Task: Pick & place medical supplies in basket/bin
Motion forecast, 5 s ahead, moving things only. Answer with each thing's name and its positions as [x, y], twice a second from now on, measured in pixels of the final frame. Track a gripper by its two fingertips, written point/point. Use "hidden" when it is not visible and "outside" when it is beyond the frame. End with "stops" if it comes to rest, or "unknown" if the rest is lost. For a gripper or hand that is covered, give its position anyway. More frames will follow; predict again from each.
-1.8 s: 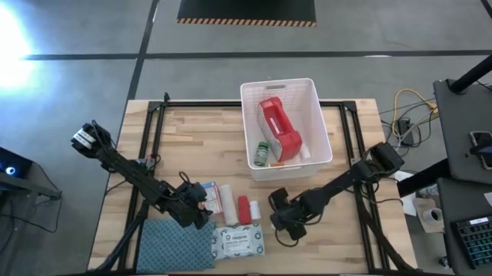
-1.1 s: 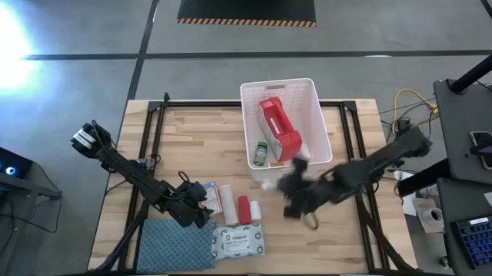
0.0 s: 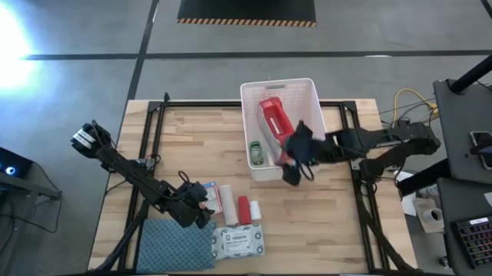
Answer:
white plastic basket: [285, 128] [288, 133] [292, 137] [294, 140] [291, 138] [286, 130] stops
red first aid case: [278, 130] [283, 136] [289, 142] [293, 146] [293, 143] [288, 136] stops
green pill bottle: [256, 153] [260, 159] [265, 165] [268, 169] [266, 167] [260, 158] stops
robot's left gripper: [208, 201]/[215, 211] [197, 192]/[208, 195] [203, 193]/[213, 197] [203, 193]/[213, 198] [203, 193]/[214, 198] [203, 193]/[214, 198] [214, 195]/[221, 205] [203, 203]/[208, 216] [195, 201]/[198, 213] [191, 198]/[195, 211] [191, 197]/[195, 209]
robot's right gripper: [275, 160]/[280, 145] [306, 170]/[319, 162] [304, 181]/[314, 175] [318, 205]/[323, 196] [338, 193]/[347, 190] [327, 169]/[335, 166] [295, 218]/[302, 215] [262, 220]/[270, 219] [248, 215]/[262, 212] [259, 212]/[268, 210] [254, 197]/[260, 194]

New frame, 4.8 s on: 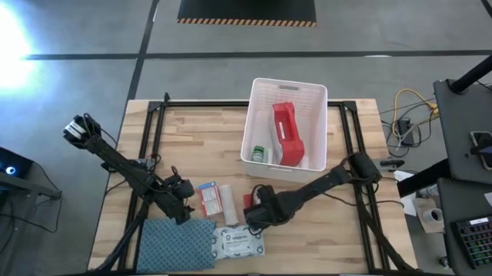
red bandage roll: [250, 209] [250, 209] [250, 209] [250, 209] [250, 209] [250, 209] [254, 186] [259, 159] [263, 137] [259, 137] [256, 136]
robot's left gripper: [191, 198]/[194, 210] [193, 195]/[197, 207] [195, 197]/[201, 207] [195, 199]/[205, 203] [202, 206]/[211, 209] [201, 205]/[210, 211] [200, 205]/[207, 213] [200, 203]/[207, 212] [200, 203]/[209, 209] [203, 201]/[212, 205] [215, 201]/[223, 208]
robot's right gripper: [260, 210]/[266, 208] [269, 148]/[278, 146] [265, 150]/[279, 143] [291, 190]/[303, 180] [275, 217]/[289, 212] [248, 217]/[262, 214] [253, 211]/[263, 209] [254, 164]/[255, 163] [265, 133]/[279, 126] [274, 199]/[285, 187] [269, 224]/[279, 219]

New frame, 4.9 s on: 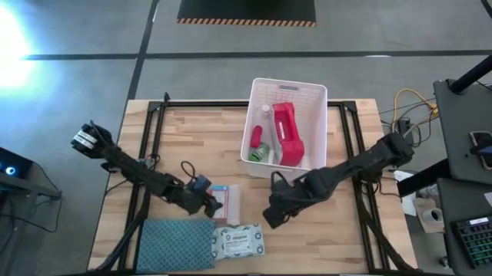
long beige bandage roll: [234, 205] [233, 205] [237, 207] [250, 212] [257, 214] [256, 209] [255, 204] [266, 135] [264, 127] [268, 136] [268, 137]
red and blue medicine box: [219, 202] [219, 202] [225, 204] [235, 206] stops
robot's left gripper: [215, 199]/[223, 205] [219, 198]/[225, 207] [225, 198]/[230, 208] [248, 205]/[250, 219] [230, 196]/[233, 209] [206, 179]/[211, 190] [203, 169]/[208, 180] [205, 169]/[210, 180] [207, 170]/[212, 178] [208, 184]/[214, 193] [216, 202]/[220, 212]
robot's right gripper: [274, 220]/[284, 214] [249, 218]/[259, 219] [243, 211]/[253, 209] [254, 210]/[265, 208] [254, 214]/[265, 215] [249, 212]/[260, 214] [251, 203]/[255, 203] [259, 137]/[265, 136] [260, 127]/[270, 123] [254, 165]/[264, 154] [262, 220]/[274, 217]

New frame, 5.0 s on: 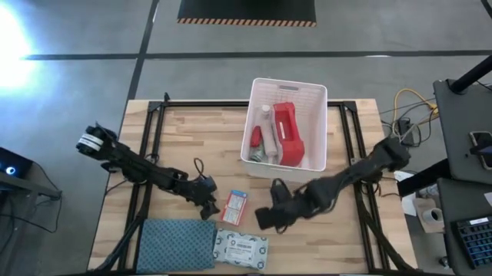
red and blue medicine box: [234, 208] [234, 208] [234, 207] [229, 206] [223, 205] [221, 205] [221, 205] [221, 204] [226, 200] [227, 197] [228, 182]
robot's left gripper: [216, 202]/[220, 212] [221, 208]/[224, 217] [222, 205]/[225, 214] [221, 205]/[224, 215] [221, 205]/[224, 215] [219, 206]/[221, 216] [218, 204]/[221, 214] [219, 203]/[222, 213] [223, 199]/[226, 209] [222, 199]/[225, 209] [202, 196]/[205, 207]
robot's right gripper: [262, 220]/[274, 217] [239, 222]/[249, 223] [235, 211]/[244, 212] [227, 202]/[236, 202] [219, 207]/[227, 205] [216, 211]/[223, 208] [221, 215]/[228, 211] [225, 216]/[232, 210] [226, 217]/[233, 210] [227, 214]/[234, 210] [229, 204]/[230, 203]

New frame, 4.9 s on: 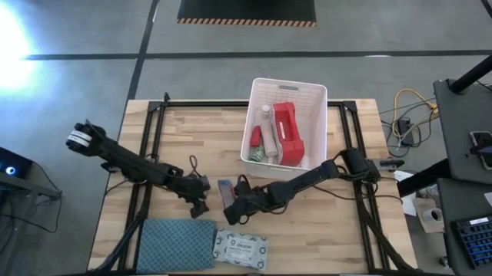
red and blue medicine box: [227, 194] [235, 133] [255, 136] [257, 151] stops
patterned white wipes pack: [241, 249] [241, 249] [241, 249] [241, 249] [241, 249] [241, 249] [242, 249] [243, 249] [239, 222] [240, 206] [241, 204]
robot's left gripper: [207, 199]/[210, 210] [195, 183]/[200, 191] [196, 181]/[201, 189] [201, 182]/[205, 191] [206, 197]/[206, 207] [214, 218]/[213, 229] [218, 242]/[217, 256] [231, 247]/[231, 264] [230, 223]/[232, 239] [215, 187]/[221, 201] [223, 170]/[227, 176]
robot's right gripper: [232, 206]/[232, 206] [235, 147]/[235, 147] [261, 138]/[267, 137] [257, 154]/[270, 147] [267, 233]/[279, 228] [259, 259]/[268, 252] [253, 240]/[258, 227] [248, 225]/[252, 215] [255, 212]/[260, 202] [250, 221]/[255, 211] [248, 232]/[251, 229]

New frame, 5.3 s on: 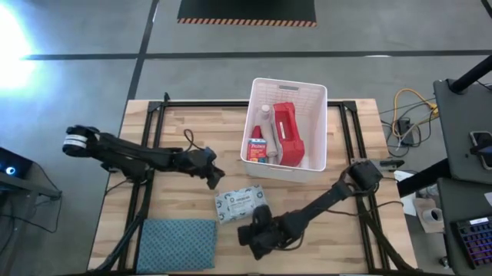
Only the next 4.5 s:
patterned white wipes pack: [241, 204] [241, 205] [242, 210] [243, 213] [243, 216] [245, 219] stops
robot's left gripper: [224, 172]/[225, 173] [239, 178]/[239, 178] [240, 191]/[240, 191] [238, 204]/[238, 204] [246, 209]/[247, 209] [255, 217]/[255, 218] [254, 214]/[254, 214] [230, 202]/[232, 210] [232, 204]/[239, 218] [240, 211]/[248, 226]
robot's right gripper: [249, 228]/[249, 227] [250, 219]/[250, 219] [254, 217]/[254, 217] [257, 216]/[257, 216] [255, 210]/[255, 210] [270, 213]/[275, 210] [263, 223]/[272, 216] [266, 229]/[277, 220] [278, 231]/[290, 223] [279, 237]/[291, 230]

